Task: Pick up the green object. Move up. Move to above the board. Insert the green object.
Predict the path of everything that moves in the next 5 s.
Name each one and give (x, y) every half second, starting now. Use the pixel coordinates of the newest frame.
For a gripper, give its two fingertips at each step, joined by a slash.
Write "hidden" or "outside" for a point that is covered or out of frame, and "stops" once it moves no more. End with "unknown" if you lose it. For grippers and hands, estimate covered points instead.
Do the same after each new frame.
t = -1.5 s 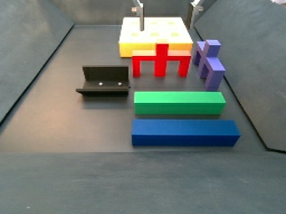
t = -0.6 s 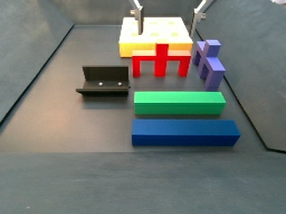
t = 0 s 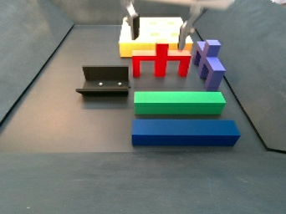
gripper: (136, 39)/(178, 48) (144, 55)/(178, 69) (149, 68)/(176, 86) (155, 67)/(170, 89) (167, 75)/(172, 98) (176, 85)/(180, 108) (177, 90)/(181, 113) (177, 92)/(181, 115) (177, 96)/(179, 106) (177, 93)/(178, 103) (175, 94)/(177, 104)

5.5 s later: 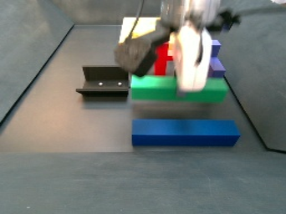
gripper: (177, 84)/(179, 94) (186, 40)/(190, 49) outside outside outside outside outside outside outside outside outside

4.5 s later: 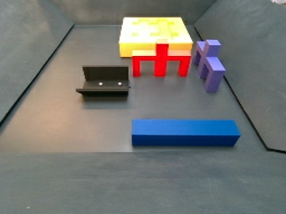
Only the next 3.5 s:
green rectangular bar: hidden hidden hidden (167, 9) (167, 13) (166, 18) (166, 22) (164, 24)
gripper: outside outside (159, 1)/(170, 1) (159, 5)/(170, 5) (160, 9)/(171, 9) (158, 16)/(169, 15) (159, 18)/(169, 18) (157, 22)/(167, 21)

